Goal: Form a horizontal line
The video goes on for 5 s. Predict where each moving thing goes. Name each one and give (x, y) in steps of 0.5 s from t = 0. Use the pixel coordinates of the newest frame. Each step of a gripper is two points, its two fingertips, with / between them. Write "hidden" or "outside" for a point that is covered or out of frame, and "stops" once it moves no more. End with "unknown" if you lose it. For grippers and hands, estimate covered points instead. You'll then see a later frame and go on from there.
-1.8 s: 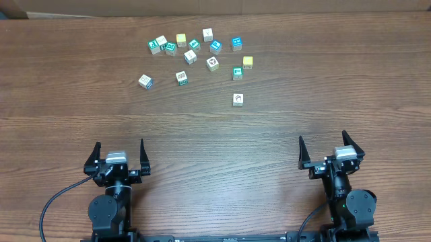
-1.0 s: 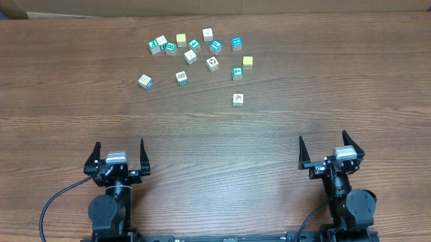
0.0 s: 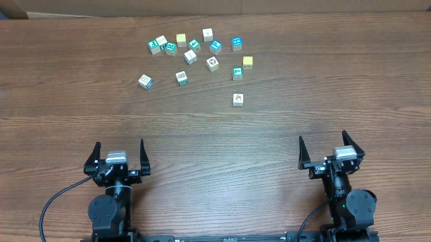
robot's left gripper: (100, 144)/(138, 141) (100, 144)/(139, 141) (100, 144)/(139, 141) (100, 144)/(138, 141) (104, 141)/(142, 141) (67, 143)/(122, 146) (81, 109)/(133, 117) (125, 93)/(125, 93) (112, 98)/(114, 98) (115, 91)/(120, 89) (105, 69)/(124, 62)

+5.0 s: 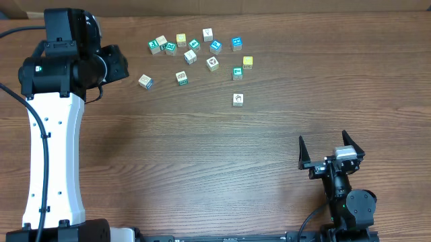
robot's left gripper: (105, 69)/(124, 62) (105, 60)/(137, 51) (145, 57)/(177, 52) (160, 70)/(187, 65) (169, 78)/(191, 73) (174, 82)/(188, 79) (174, 79)/(188, 76) (175, 75)/(186, 73) (175, 78)/(185, 76) stops

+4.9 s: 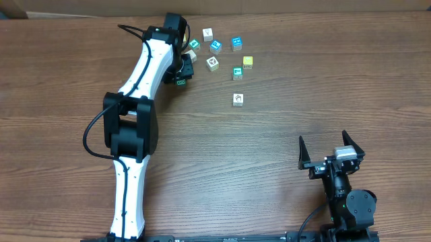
white block with green letter side: (181, 79) (181, 81) (182, 69) (205, 81) (211, 104) (207, 110) (205, 114) stops
robot's left gripper: (176, 80)/(186, 77) (176, 82)/(184, 81) (178, 69)/(187, 68) (201, 81)/(209, 81) (206, 106)/(213, 105) (204, 112)/(210, 112) (201, 116)/(208, 115) stops

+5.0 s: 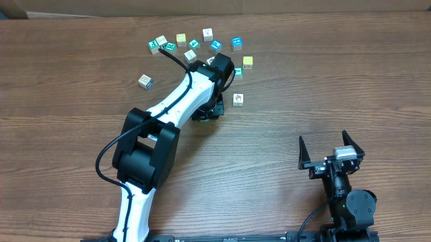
robot's left gripper: (200, 117)/(208, 116) (200, 115)/(208, 115) (200, 115)/(208, 115) (197, 114)/(212, 115) (180, 71)/(213, 68) (154, 47)/(188, 43) (116, 66)/(148, 53) (128, 84)/(152, 70) (135, 83)/(149, 73) stops

